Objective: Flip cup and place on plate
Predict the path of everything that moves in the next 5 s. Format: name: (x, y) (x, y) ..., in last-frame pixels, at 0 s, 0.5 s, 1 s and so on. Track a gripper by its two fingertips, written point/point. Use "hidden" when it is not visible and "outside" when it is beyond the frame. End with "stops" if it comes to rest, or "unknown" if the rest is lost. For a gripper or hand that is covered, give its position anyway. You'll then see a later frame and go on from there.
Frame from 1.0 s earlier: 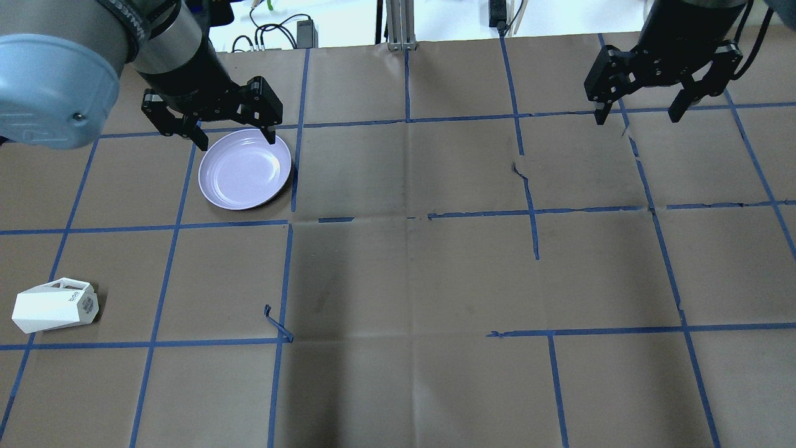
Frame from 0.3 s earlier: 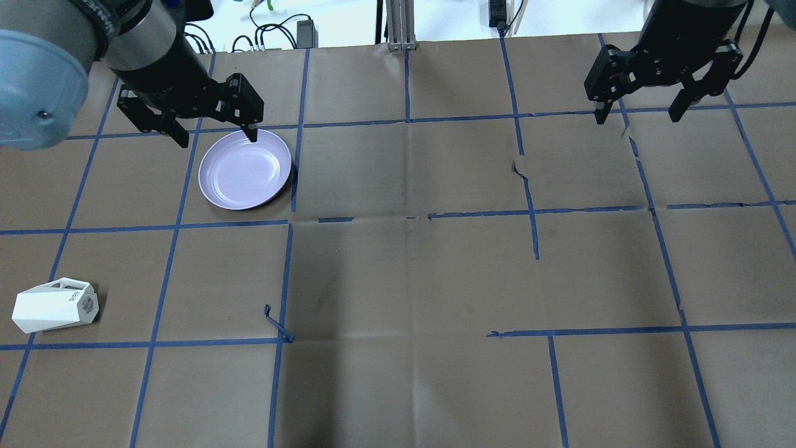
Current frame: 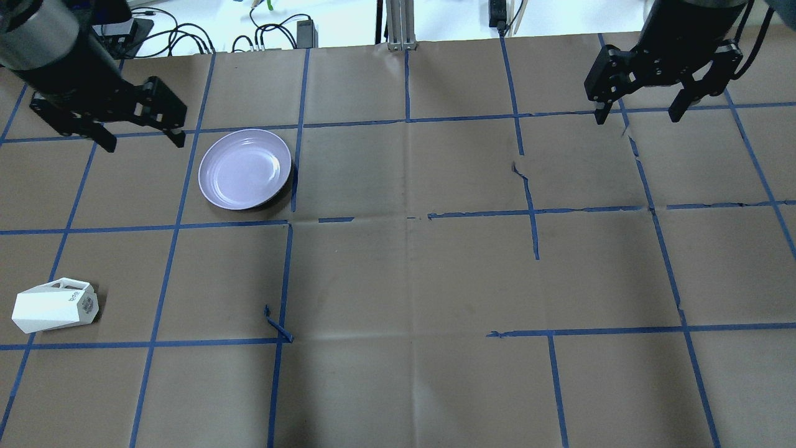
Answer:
white faceted cup: (56, 306) (56, 306) (56, 306) (56, 306) (56, 306) (56, 306) (56, 306) (55, 306) (50, 303) (28, 290) (5, 260)
robot's left gripper: (119, 145)/(182, 141) outside outside outside outside outside (24, 311)/outside (37, 305)/(14, 296) (31, 300)/(29, 299) outside outside

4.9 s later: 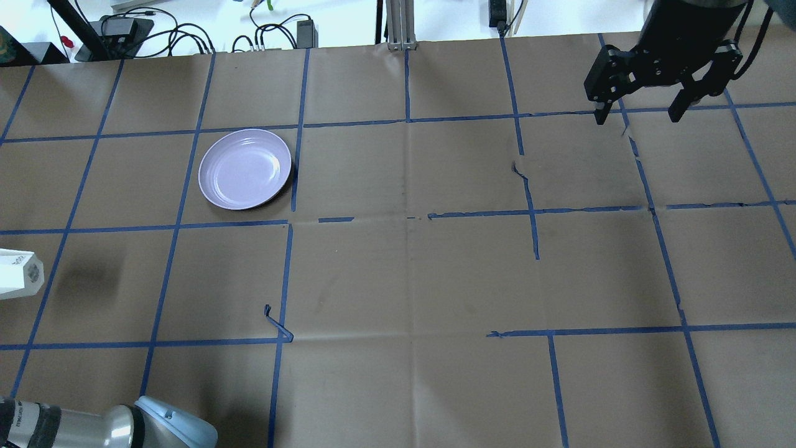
white faceted cup: (2, 274) (20, 196) (72, 141) (166, 120) (211, 126) (225, 148) (235, 165) stops
robot's left gripper: outside outside (107, 107)/(108, 106) (203, 90)/(205, 90) (237, 128)/(238, 128) (248, 157)/(249, 157) (234, 149)/(251, 152) (199, 131)/(248, 136) (224, 153)/(283, 149) (210, 167)/(275, 162) (202, 167)/(268, 161)

